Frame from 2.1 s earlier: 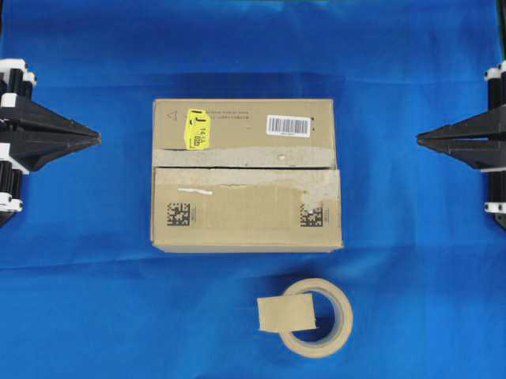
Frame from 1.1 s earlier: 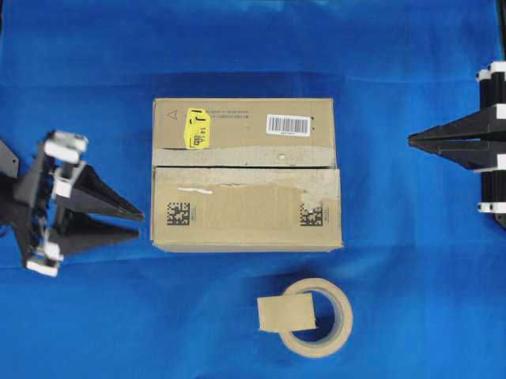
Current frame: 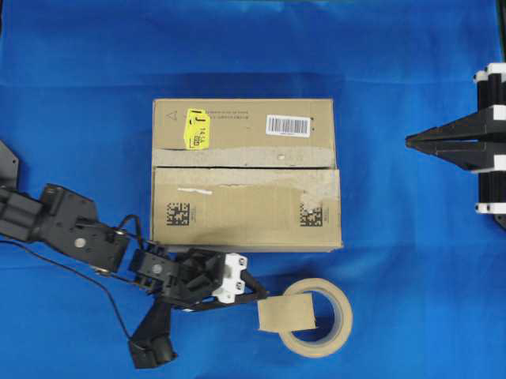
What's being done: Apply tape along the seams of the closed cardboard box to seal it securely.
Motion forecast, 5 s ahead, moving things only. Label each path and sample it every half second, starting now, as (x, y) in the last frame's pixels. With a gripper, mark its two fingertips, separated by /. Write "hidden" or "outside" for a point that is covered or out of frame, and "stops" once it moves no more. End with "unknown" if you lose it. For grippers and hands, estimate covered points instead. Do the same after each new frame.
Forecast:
piece of beige tape: (286, 313) (286, 313) (285, 315) (277, 306) (279, 244) (271, 213) (260, 190) (249, 168) stops
robot's left gripper: (267, 301)/(247, 306) (267, 312)/(258, 313) (260, 316)/(258, 316) (271, 321)/(269, 321) (270, 261)/(268, 262) (255, 168)/(254, 170) (241, 162)/(239, 164) (227, 163)/(225, 164) stops
robot's right gripper: (417, 147)/(416, 140) (415, 148)/(415, 140) (411, 150)/(411, 142) (412, 149)/(412, 142) (413, 149)/(412, 141) (404, 151)/(404, 143) (399, 152)/(399, 145) (370, 157)/(369, 150) (306, 161)/(306, 151) (254, 174)/(256, 139) (248, 181)/(249, 149)

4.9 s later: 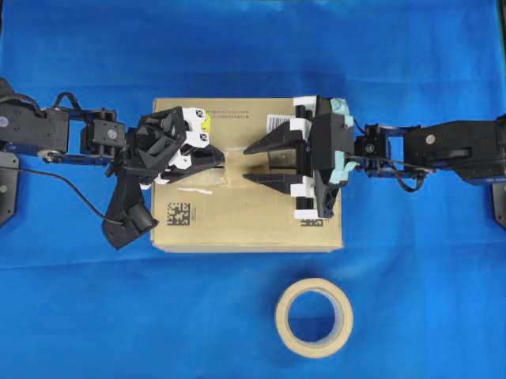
piece of beige tape: (247, 168) (245, 168) (241, 168) (239, 168) (237, 168) (236, 167) stops
robot's left gripper: (224, 163)/(222, 164) (223, 163)/(221, 165) (229, 155)/(211, 169) (229, 151)/(206, 168) (227, 152)/(202, 169) (224, 153)/(198, 170) (221, 154)/(194, 171) (219, 154)/(191, 171) (213, 142)/(204, 167) (224, 153)/(224, 157) (246, 163)/(246, 167)
robot's right gripper: (248, 180)/(249, 148) (247, 177)/(250, 145) (247, 177)/(250, 145) (248, 176)/(250, 145) (248, 177)/(251, 145) (248, 176)/(251, 144) (249, 176)/(252, 145) (251, 177)/(254, 146) (269, 155)/(270, 148) (250, 136)/(251, 130) (235, 154)/(235, 148)

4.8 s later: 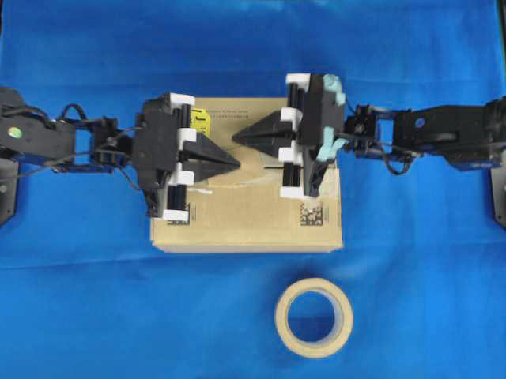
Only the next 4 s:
robot's left gripper: (240, 161)/(240, 165) (237, 160)/(237, 163) (208, 159)/(208, 162) (217, 164)/(217, 167) (246, 170)/(246, 173) (229, 187)/(228, 190) (211, 195)/(210, 198) (208, 185)/(207, 188) (154, 168)/(154, 172)
robot's right gripper: (237, 144)/(238, 138) (237, 159)/(237, 153) (255, 166)/(256, 160) (264, 165)/(264, 159) (241, 162)/(241, 157) (236, 174)/(236, 168) (265, 189)/(266, 184) (284, 191)/(284, 185) (350, 176)/(350, 169)

